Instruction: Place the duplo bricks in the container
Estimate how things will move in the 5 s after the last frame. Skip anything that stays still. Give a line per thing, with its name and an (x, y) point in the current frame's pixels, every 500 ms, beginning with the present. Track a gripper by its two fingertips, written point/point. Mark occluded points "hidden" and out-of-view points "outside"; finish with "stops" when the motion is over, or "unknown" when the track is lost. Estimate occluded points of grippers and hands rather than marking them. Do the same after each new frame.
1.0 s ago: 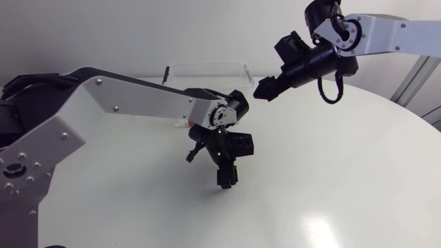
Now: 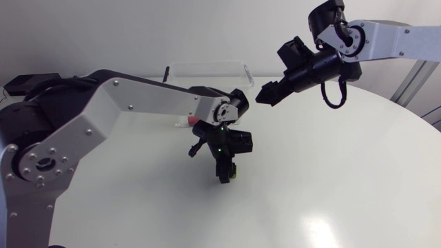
lime green die: (232, 172) (234, 168) (219, 86) hidden (194, 111) stops
robot's left gripper: (228, 169)/(229, 182) (227, 171)/(228, 179) (215, 93)/(219, 100) (202, 69)/(208, 75) (177, 66)/(197, 79) (133, 46)/(162, 61) (90, 35)/(128, 54) (67, 35)/(111, 54) (15, 44)/(70, 53) (2, 67)/(58, 77) outside/(43, 97)
robot's right gripper: (256, 102)/(275, 91) (261, 103)/(281, 92) (270, 120)/(291, 108) (276, 146)/(296, 132) (284, 137)/(307, 122) (316, 125)/(347, 111) (346, 129)/(384, 117) (365, 128)/(410, 115) (375, 137)/(425, 126) (378, 146)/(430, 136) (375, 148)/(426, 141)

